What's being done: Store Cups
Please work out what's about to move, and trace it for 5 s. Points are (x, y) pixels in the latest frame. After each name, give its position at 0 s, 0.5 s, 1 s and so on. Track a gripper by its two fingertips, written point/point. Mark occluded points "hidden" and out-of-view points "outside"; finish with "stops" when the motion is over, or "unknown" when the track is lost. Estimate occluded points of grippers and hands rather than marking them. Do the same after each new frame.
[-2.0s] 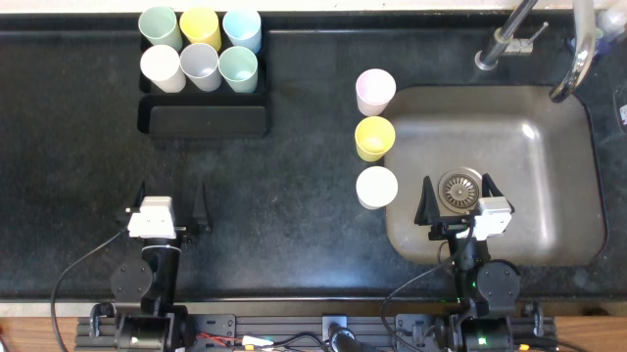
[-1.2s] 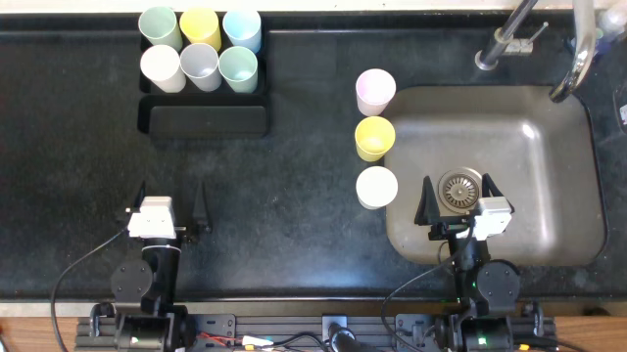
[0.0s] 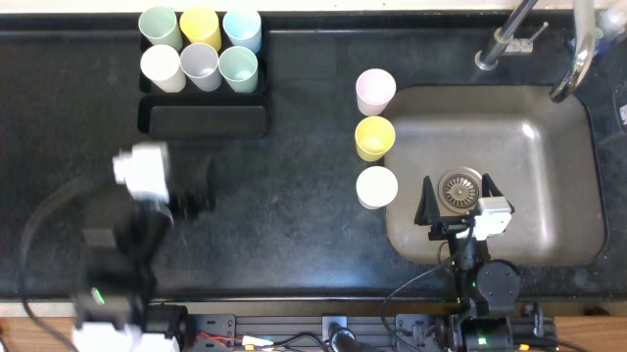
pink cup: (375, 92) (375, 92) (375, 92) (375, 92) (374, 92) (370, 92) (222, 60) (102, 85) (147, 117) (145, 100) (147, 100)
robot's left gripper: (156, 153)/(208, 157) (286, 42)/(339, 45) (329, 85)/(377, 83) (329, 91)/(375, 85) (325, 95)/(370, 90) (341, 91)/(350, 90) (285, 53)/(286, 53) (87, 110)/(87, 109) (127, 134)/(127, 133) (120, 109)/(121, 109) (124, 117)/(124, 116)

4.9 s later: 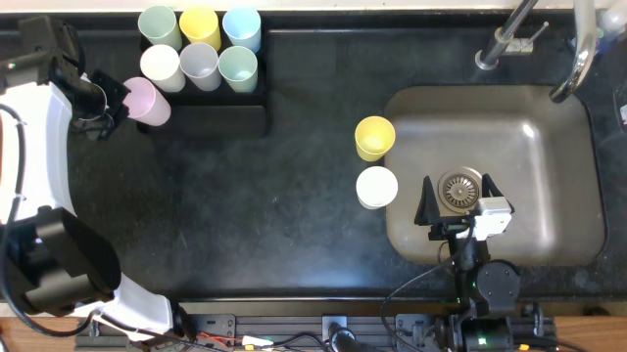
pink cup: (145, 101) (154, 98) (157, 101) (160, 107) stops
yellow cup: (374, 138) (374, 138) (374, 138) (374, 138) (374, 138) (374, 138) (374, 138) (372, 137) (360, 128) (225, 88) (190, 78)
robot's left gripper: (125, 116)/(125, 116) (134, 112)/(134, 112) (137, 113)/(137, 113) (133, 124)/(145, 107) (124, 124)/(154, 85) (315, 113)/(366, 108) (324, 132)/(370, 125) (328, 139)/(368, 133) (343, 130)/(344, 130) (193, 91)/(194, 91) (167, 91)/(167, 91)

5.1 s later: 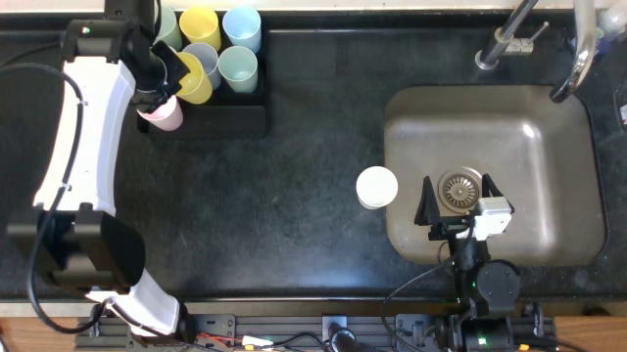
yellow cup: (189, 77) (194, 86) (197, 92) (198, 96) (198, 101) (199, 105) stops
robot's left gripper: (169, 91)/(169, 91) (178, 101)/(178, 101) (178, 101)/(179, 101) (180, 109)/(181, 108) (180, 118)/(181, 118) (182, 119)/(183, 118) (168, 136)/(202, 106) (172, 120)/(212, 87) (161, 154)/(205, 140) (162, 170)/(216, 181) (164, 185)/(216, 193)

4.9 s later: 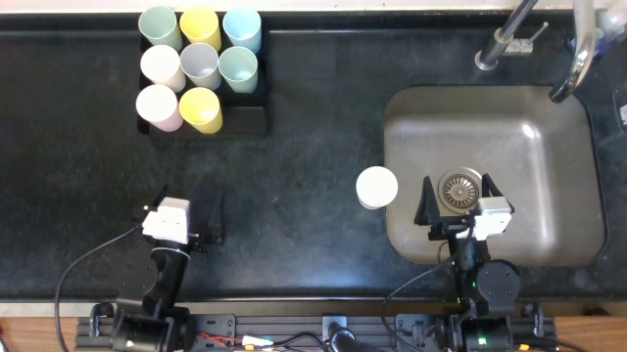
white cup: (376, 188) (376, 188) (376, 188) (376, 188) (376, 188) (376, 188) (376, 188) (376, 188) (376, 188) (361, 170) (303, 87)
robot's right gripper: (429, 177)/(482, 174) (429, 177)/(482, 174) (429, 177)/(482, 174) (429, 177)/(482, 174) (436, 177)/(494, 171) (418, 174)/(475, 169) (396, 186)/(446, 171) (387, 188)/(431, 169) (389, 187)/(422, 171) (384, 180)/(384, 180) (317, 68)/(317, 68)

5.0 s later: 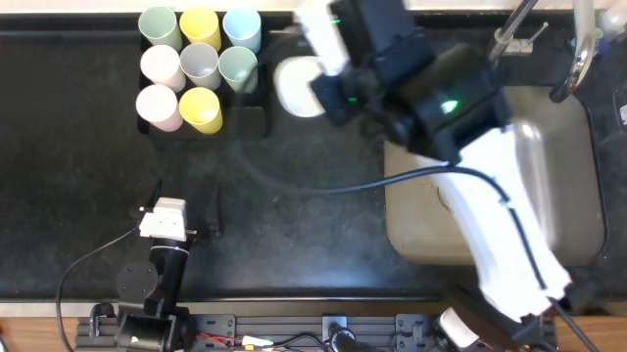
white cup: (303, 87) (256, 91) (248, 102) (248, 101) (249, 101) (249, 101) (248, 102) (247, 104) stops
robot's right gripper: (317, 68)/(317, 68) (275, 76)/(275, 76) (267, 87)/(267, 87) (273, 88)/(273, 88) (266, 89)/(266, 89) (266, 91)/(266, 91) (268, 97)/(268, 97) (269, 100)/(269, 100) (263, 105)/(275, 96) (255, 106)/(290, 77) (298, 28)/(347, 3)

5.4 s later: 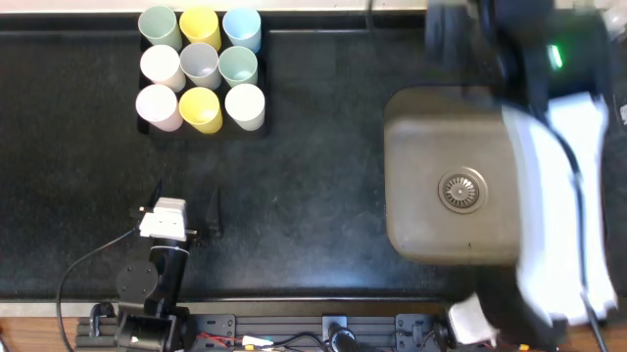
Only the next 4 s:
robot's right gripper: (447, 40)/(521, 36) (482, 168)/(543, 188) (471, 196)/(523, 214) (481, 169)/(526, 189) (478, 169)/(523, 189) (475, 169)/(520, 188) (433, 176)/(487, 175) stops

